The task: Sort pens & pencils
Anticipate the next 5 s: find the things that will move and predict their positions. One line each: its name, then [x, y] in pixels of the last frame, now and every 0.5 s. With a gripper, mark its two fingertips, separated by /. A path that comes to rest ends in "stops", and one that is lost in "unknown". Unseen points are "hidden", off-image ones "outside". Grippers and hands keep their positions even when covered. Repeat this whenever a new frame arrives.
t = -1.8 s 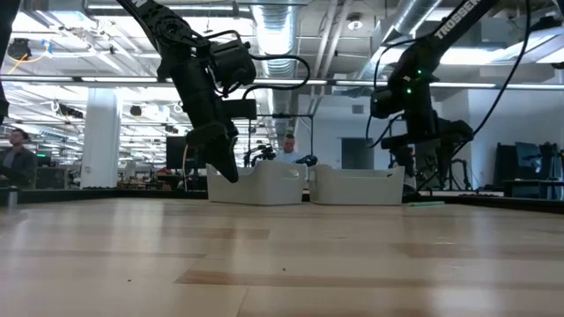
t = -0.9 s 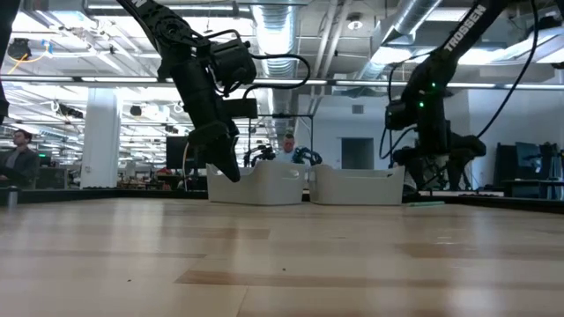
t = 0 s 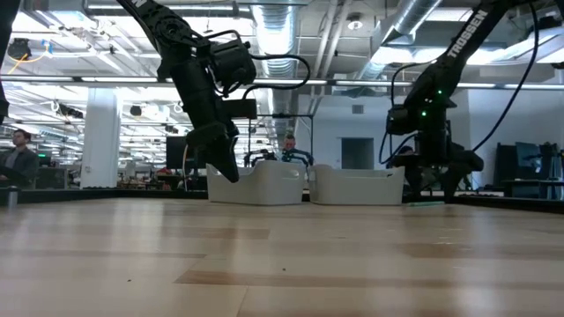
robot's right gripper: [419, 194]/[448, 200] [427, 209]/[459, 211] [425, 202]/[455, 204] [423, 198]/[454, 201] [419, 197]/[449, 201] [428, 198]/[460, 199] [426, 196]/[459, 198] [425, 197]/[459, 197] [421, 205]/[454, 206] [423, 209]/[452, 209] [427, 209]/[452, 209]

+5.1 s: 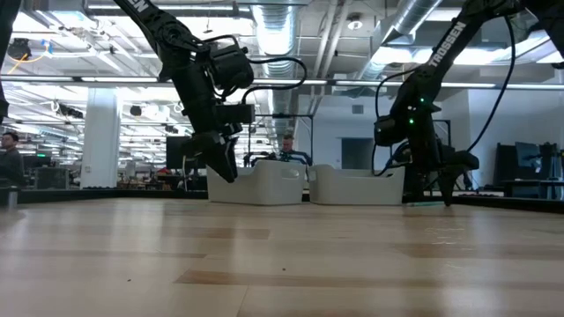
white plastic bin: [256, 184] [256, 184] [256, 184] [255, 184] [250, 184] [247, 184] [247, 184] [247, 184] [247, 184] [245, 184] [238, 183]
white plastic bin: [356, 186] [355, 186] [353, 186] [351, 186] [348, 186] [346, 186] [346, 186] [346, 186] [346, 186] [344, 186] [337, 186]
robot's right gripper: [427, 209]/[452, 209] [425, 208]/[442, 208] [429, 208]/[431, 208] [429, 203]/[431, 203] [427, 199]/[427, 199] [425, 200]/[427, 200] [428, 203]/[433, 203] [427, 203]/[433, 203] [426, 203]/[431, 203] [421, 203]/[425, 204] [423, 205]/[427, 205]

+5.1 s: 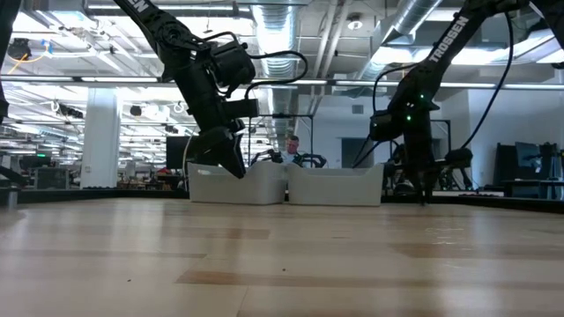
green pencil: [423, 203] [432, 204] [432, 204] [432, 204] [427, 199] [421, 187] [392, 157] [353, 129] [337, 133] [337, 150] [342, 162]
robot's left gripper: [244, 174]/[241, 177] [252, 169]/[251, 172] [253, 168]/[254, 170] [253, 169]/[254, 170] [253, 169]/[254, 170] [253, 169]/[254, 170] [253, 169]/[254, 170] [253, 169]/[254, 170] [244, 175]/[244, 177] [250, 162]/[250, 163] [252, 146]/[253, 147]
robot's right gripper: [424, 205]/[427, 205] [425, 206]/[428, 206] [425, 206]/[427, 206] [425, 206]/[427, 206] [418, 198]/[420, 198] [417, 186]/[419, 185] [387, 156]/[389, 155] [346, 120]/[348, 121] [329, 123]/[330, 123] [332, 146]/[334, 146] [340, 160]/[342, 160]

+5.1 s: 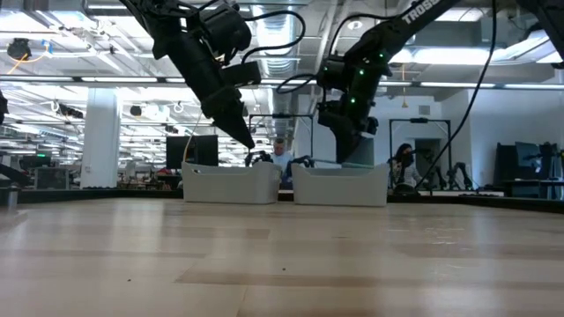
robot's left gripper: [252, 146]/[253, 147] [252, 146]/[252, 147] [252, 146]/[252, 147] [238, 71]/[241, 70] [192, 9]/[196, 4] [179, 22]/[183, 18] [165, 45]/[169, 41] [150, 64]/[154, 59] [146, 90]/[150, 85] [146, 105]/[151, 101] [146, 106]/[151, 101]
robot's right gripper: [340, 160]/[342, 160] [340, 160]/[342, 160] [338, 155]/[343, 155] [342, 54]/[348, 56] outside outside outside [457, 7]/[456, 16] [439, 39]/[439, 48] [430, 73]/[430, 82] [427, 100]/[429, 108]

